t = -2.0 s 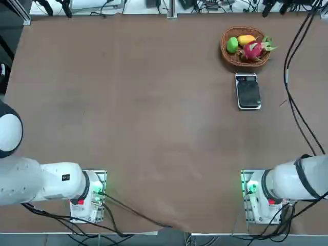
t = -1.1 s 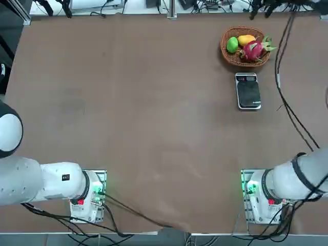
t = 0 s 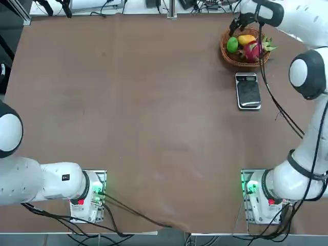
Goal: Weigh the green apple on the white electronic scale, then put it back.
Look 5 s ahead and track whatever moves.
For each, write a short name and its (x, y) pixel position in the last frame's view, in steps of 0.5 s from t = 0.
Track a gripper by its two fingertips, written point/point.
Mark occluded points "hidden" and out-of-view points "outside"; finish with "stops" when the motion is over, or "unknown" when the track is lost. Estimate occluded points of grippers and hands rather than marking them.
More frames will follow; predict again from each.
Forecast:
green apple: (232, 45) (232, 45) (232, 45) (232, 46) (232, 46) (236, 46) (243, 45) (249, 50) (254, 75) (253, 85) (252, 91)
right gripper: (231, 35)/(241, 31) (228, 40)/(237, 36) (227, 43)/(237, 38) (227, 48)/(238, 43) (227, 50)/(239, 45) (231, 50)/(242, 44) (237, 48)/(249, 42) (243, 53)/(255, 47) (248, 78)/(259, 72) (247, 87)/(258, 82) (245, 92)/(257, 88)

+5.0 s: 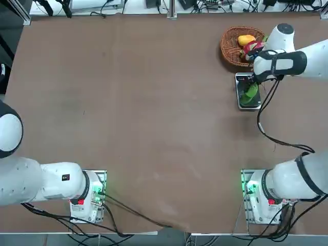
right gripper: (245, 92)/(257, 88) (245, 93)/(257, 88) (244, 93)/(258, 88) (250, 72)/(263, 68) (255, 51)/(269, 49) (260, 33)/(276, 31) (266, 25)/(283, 22) (274, 17)/(293, 14) (277, 14)/(296, 11) (275, 19)/(293, 15) (264, 40)/(279, 38)

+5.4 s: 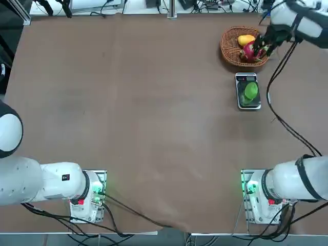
green apple: (251, 91) (251, 91) (251, 91) (251, 91) (251, 91) (251, 91) (252, 91) (252, 87) (254, 72) (252, 56) (243, 50)
right gripper: (255, 55)/(268, 55) (250, 71)/(263, 70) (247, 83)/(259, 80) (246, 87)/(258, 84) (246, 90)/(258, 86) (246, 93)/(258, 89) (246, 94)/(258, 89) (247, 89)/(258, 84) (249, 74)/(261, 69) (247, 59)/(258, 52) (238, 53)/(249, 46)

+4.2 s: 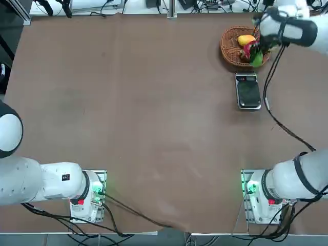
green apple: (257, 59) (248, 53) (238, 47) (233, 46) (233, 50) (232, 49) stops
right gripper: (251, 61)/(263, 55) (242, 56)/(253, 49) (233, 50)/(244, 43) (228, 49)/(239, 42) (228, 53)/(239, 46) (234, 39)/(247, 34) (240, 26)/(255, 22) (247, 12)/(262, 9) (259, 7)/(276, 5) (272, 12)/(291, 9) (275, 17)/(295, 14)

